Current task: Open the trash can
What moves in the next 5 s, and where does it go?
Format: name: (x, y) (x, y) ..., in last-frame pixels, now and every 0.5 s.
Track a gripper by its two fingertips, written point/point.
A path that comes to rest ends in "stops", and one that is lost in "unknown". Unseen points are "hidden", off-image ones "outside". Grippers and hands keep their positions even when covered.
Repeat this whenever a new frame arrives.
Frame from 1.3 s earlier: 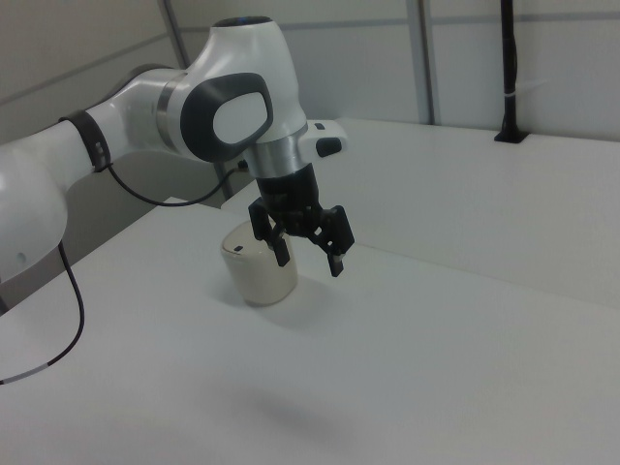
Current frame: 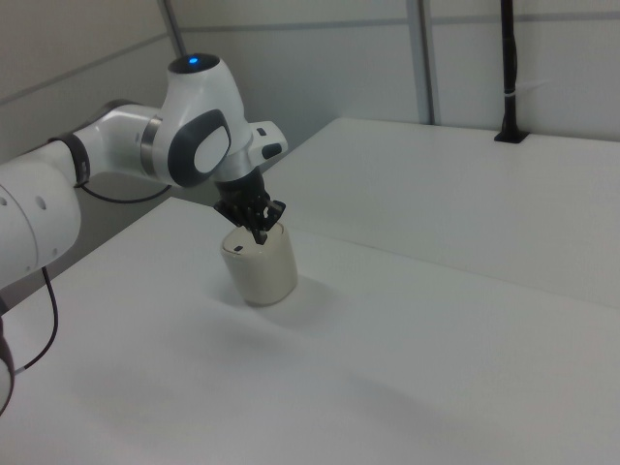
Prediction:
gripper: (263, 242)/(263, 242) (243, 240)/(243, 240) (239, 249)/(238, 249) (238, 244)/(237, 244) (228, 239)/(222, 238) (279, 261)/(247, 252) (310, 264)/(266, 250) (315, 266)/(271, 252) (318, 272)/(274, 257) stops

